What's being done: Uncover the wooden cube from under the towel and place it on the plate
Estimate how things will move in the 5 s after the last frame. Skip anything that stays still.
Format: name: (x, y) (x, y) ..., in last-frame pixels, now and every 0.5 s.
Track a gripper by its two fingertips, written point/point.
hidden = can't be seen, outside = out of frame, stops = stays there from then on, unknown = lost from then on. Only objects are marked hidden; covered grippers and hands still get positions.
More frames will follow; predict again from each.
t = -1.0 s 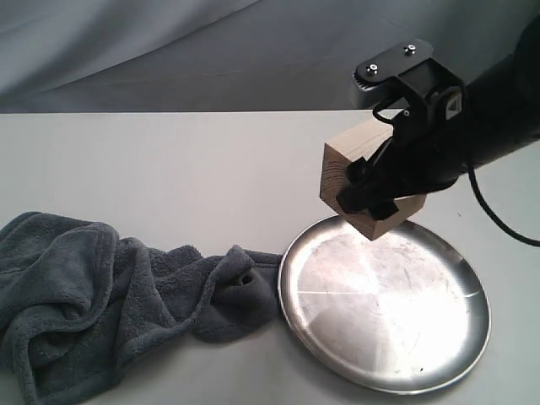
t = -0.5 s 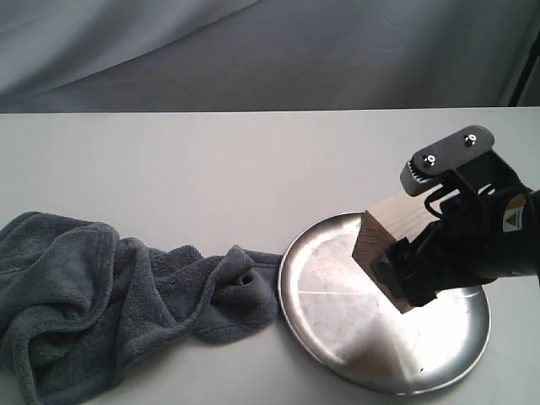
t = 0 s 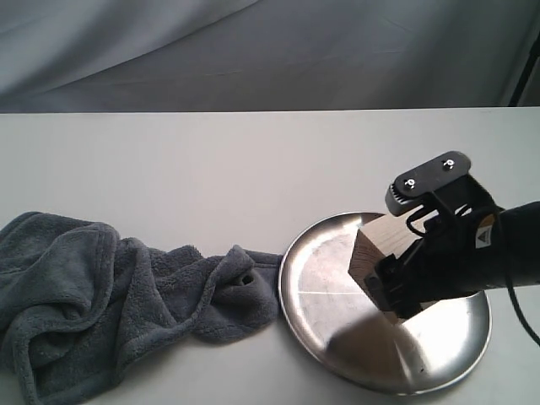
wooden cube: (399, 267) (394, 276) (391, 281) stops
robot's right gripper: (374, 279)/(428, 247) (363, 295)/(412, 266) (361, 294)/(411, 266) (362, 295)/(412, 267) (356, 294)/(415, 261) (353, 255)/(417, 222) (380, 180)/(420, 170) (465, 178)/(466, 178) (536, 199)/(537, 199) outside outside

